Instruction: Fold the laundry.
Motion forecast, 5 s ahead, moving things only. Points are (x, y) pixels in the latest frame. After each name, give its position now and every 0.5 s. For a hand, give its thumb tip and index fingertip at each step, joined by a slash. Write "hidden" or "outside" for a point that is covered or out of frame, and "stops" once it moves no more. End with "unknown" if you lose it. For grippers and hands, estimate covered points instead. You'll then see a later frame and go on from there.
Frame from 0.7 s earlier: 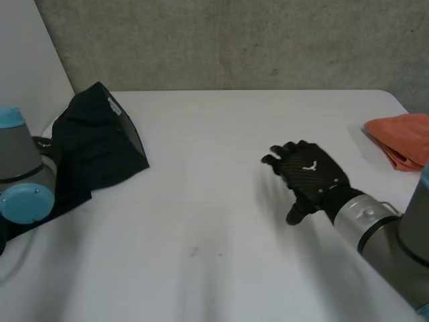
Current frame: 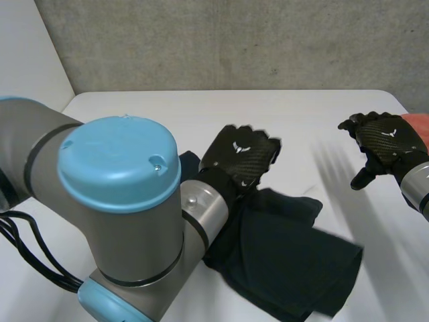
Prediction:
dark shorts: (268, 241) (235, 244) (217, 243) (213, 196) (225, 136) (239, 103) (216, 96) (227, 186) (224, 225) (222, 224) (222, 221)
left robot hand: (247, 196)/(277, 144) (197, 234)/(217, 171) (171, 267)/(186, 216) (154, 204)/(167, 173) (141, 90)/(150, 66) (149, 44)/(153, 27) (146, 92)/(152, 73) (149, 228)/(161, 199) (144, 235)/(159, 186) (146, 197)/(164, 153) (149, 184)/(159, 167)
right robot hand: (355, 186)/(340, 127) (316, 219)/(286, 165) (296, 225)/(269, 187) (315, 150)/(298, 127) (329, 67)/(314, 46) (323, 45)/(312, 27) (321, 94)/(309, 77) (315, 234)/(298, 216) (326, 270)/(302, 248) (318, 259)/(295, 235) (317, 250)/(295, 225)

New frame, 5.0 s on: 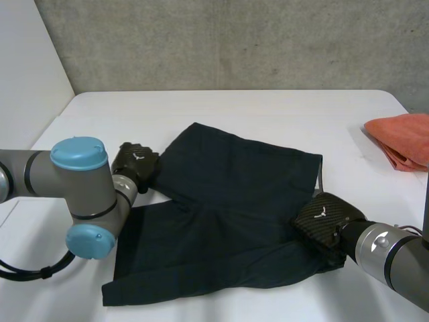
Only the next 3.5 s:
dark shorts: (221, 221) (226, 212) (232, 203) (238, 190) (247, 170) stops
left robot hand: (149, 184)/(158, 166) (152, 191)/(162, 172) (156, 198)/(165, 178) (167, 185)/(177, 156) (192, 141)/(200, 94) (172, 193)/(184, 129) (174, 199)/(179, 135) (170, 193)/(178, 127)
right robot hand: (316, 251)/(294, 227) (319, 234)/(298, 210) (322, 217)/(302, 194) (322, 188)/(307, 157) (320, 142)/(312, 90) (323, 199)/(315, 172) (326, 195)/(320, 172) (326, 212)/(314, 161)

